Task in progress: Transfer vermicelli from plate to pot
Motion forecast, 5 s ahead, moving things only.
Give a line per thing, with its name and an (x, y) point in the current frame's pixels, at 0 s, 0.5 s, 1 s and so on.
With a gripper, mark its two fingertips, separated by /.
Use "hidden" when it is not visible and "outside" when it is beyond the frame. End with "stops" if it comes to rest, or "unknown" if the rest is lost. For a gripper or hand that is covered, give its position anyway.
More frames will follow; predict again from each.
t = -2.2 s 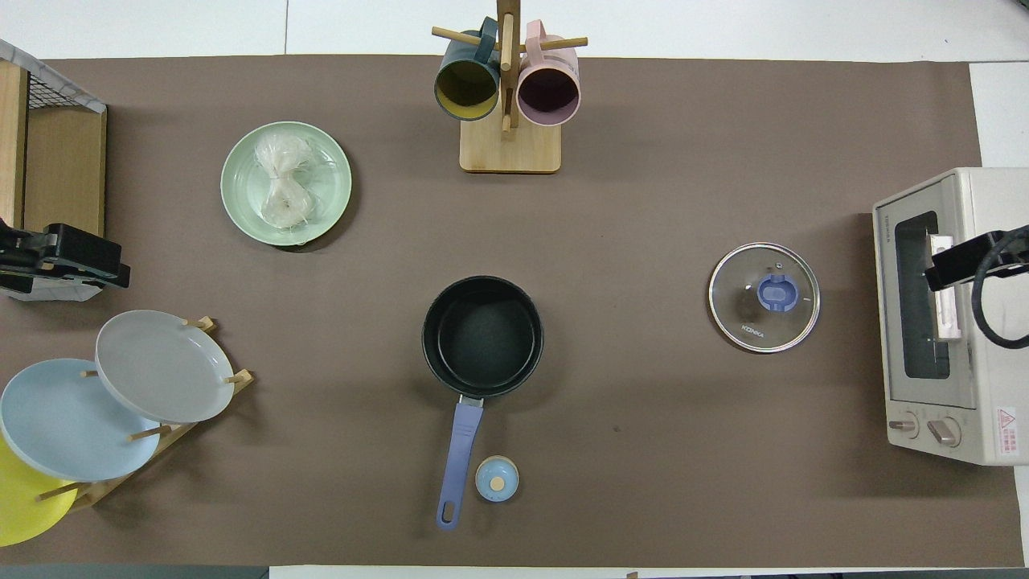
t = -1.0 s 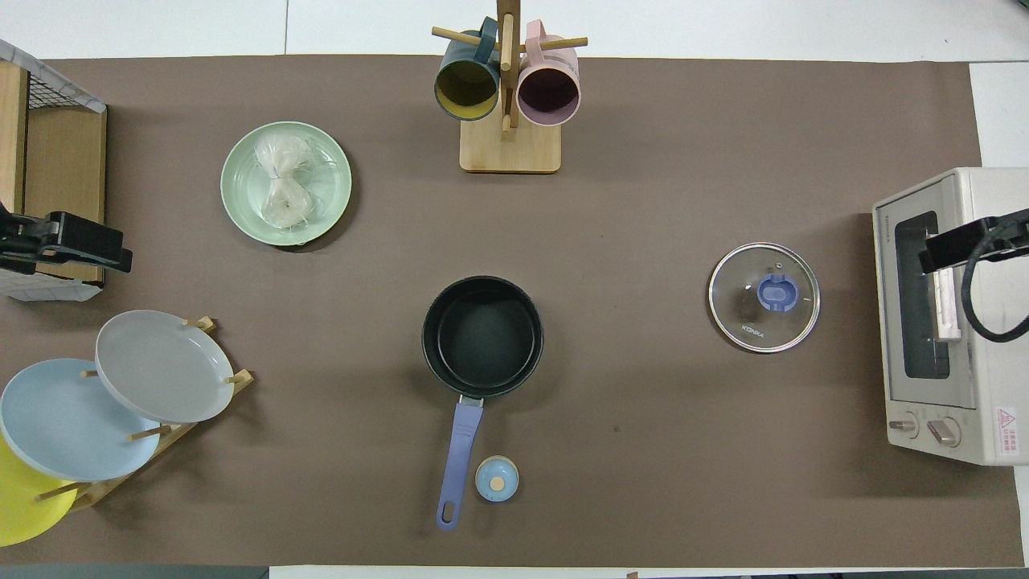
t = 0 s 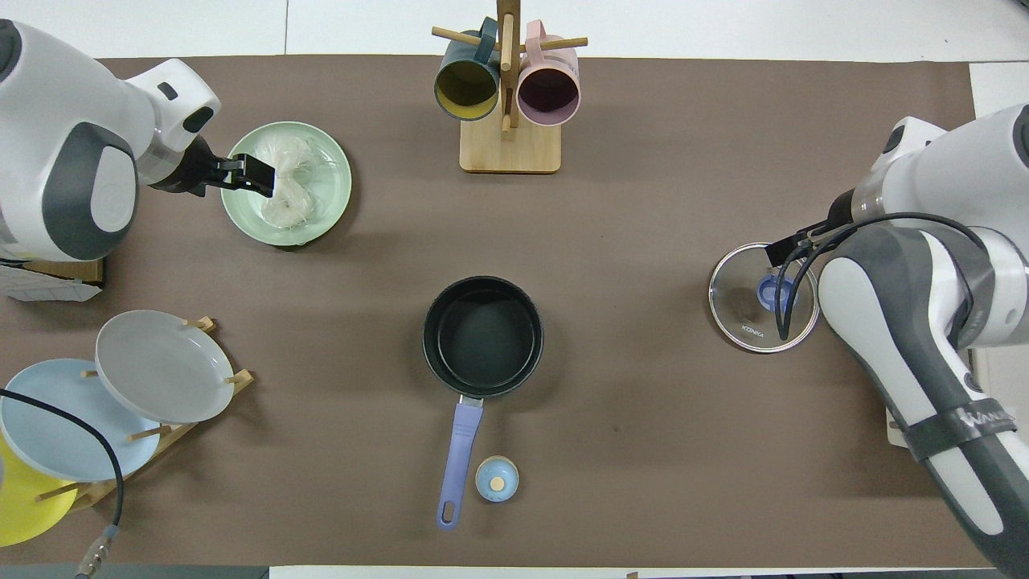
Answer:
white vermicelli bundle: (286, 179) (286, 179) (286, 179) (286, 179) (270, 176) (270, 212) (398, 316) (475, 354) (501, 355) (496, 342) (494, 339)
glass lid with blue knob: (764, 298) (764, 298) (764, 298) (764, 298) (764, 298) (764, 298) (763, 298) (761, 298) (761, 295) (765, 273) (716, 262)
robot's left gripper: (265, 187)/(202, 187) (301, 181)/(244, 180) (307, 180)/(254, 175) (291, 179)/(275, 177) (272, 172)/(257, 172) (261, 207)/(244, 210) (418, 325)/(399, 327) (498, 367)/(482, 369) (503, 338)/(489, 341) (503, 333)/(485, 334) (448, 290)/(384, 296)
robot's right gripper: (832, 231)/(772, 253) (795, 257)/(742, 280) (791, 267)/(739, 290) (796, 274)/(744, 295) (791, 278)/(744, 298) (790, 280)/(745, 299) (789, 281)/(747, 298) (786, 284)/(751, 299) (786, 279)/(751, 295) (796, 250)/(758, 268) (766, 237)/(721, 253)

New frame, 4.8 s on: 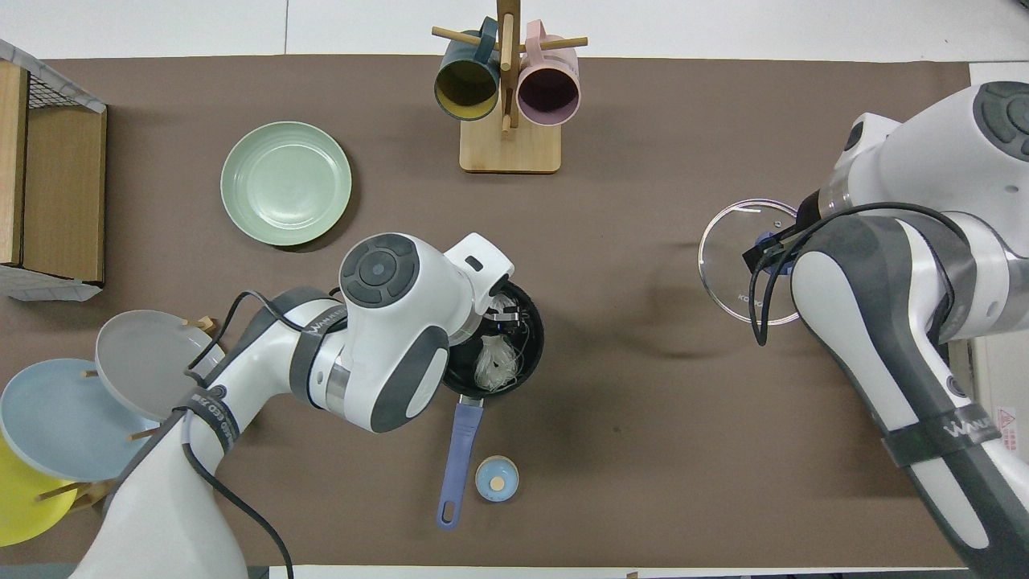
glass lid with blue knob: (762, 262) (631, 266) (492, 321) hidden hidden hidden hidden hidden (482, 338) stops
robot's left gripper: (493, 315)/(442, 320) (328, 252)/(256, 259) (196, 245)/(117, 250) (176, 260)/(92, 265) (136, 273)/(41, 277) (151, 265)/(61, 270) (158, 267)/(69, 272) (157, 267)/(68, 272) stops
robot's right gripper: (782, 240)/(740, 258) (665, 249)/(616, 260) (521, 294)/(472, 300) (502, 302)/(456, 307) (505, 316)/(460, 321) (505, 321)/(460, 326) (499, 330)/(455, 335) (501, 331)/(457, 335) (518, 320)/(453, 326) (631, 252)/(558, 256) (849, 230)/(760, 236)

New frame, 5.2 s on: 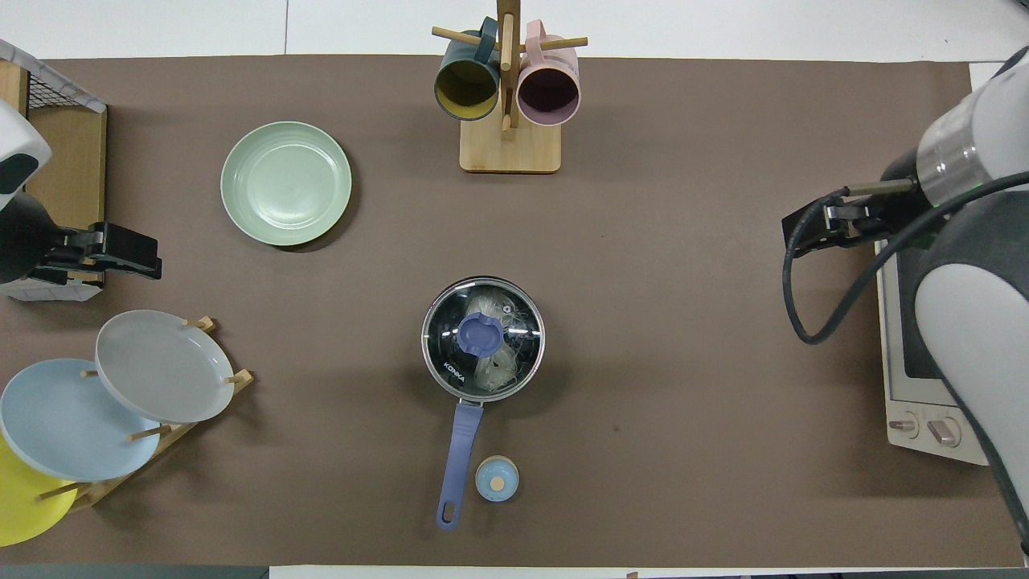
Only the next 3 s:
robot's right gripper: (887, 240)/(795, 246) (915, 261)/(825, 269) (973, 266)/(882, 274) (975, 268)/(885, 278) (981, 265)/(891, 274) stops

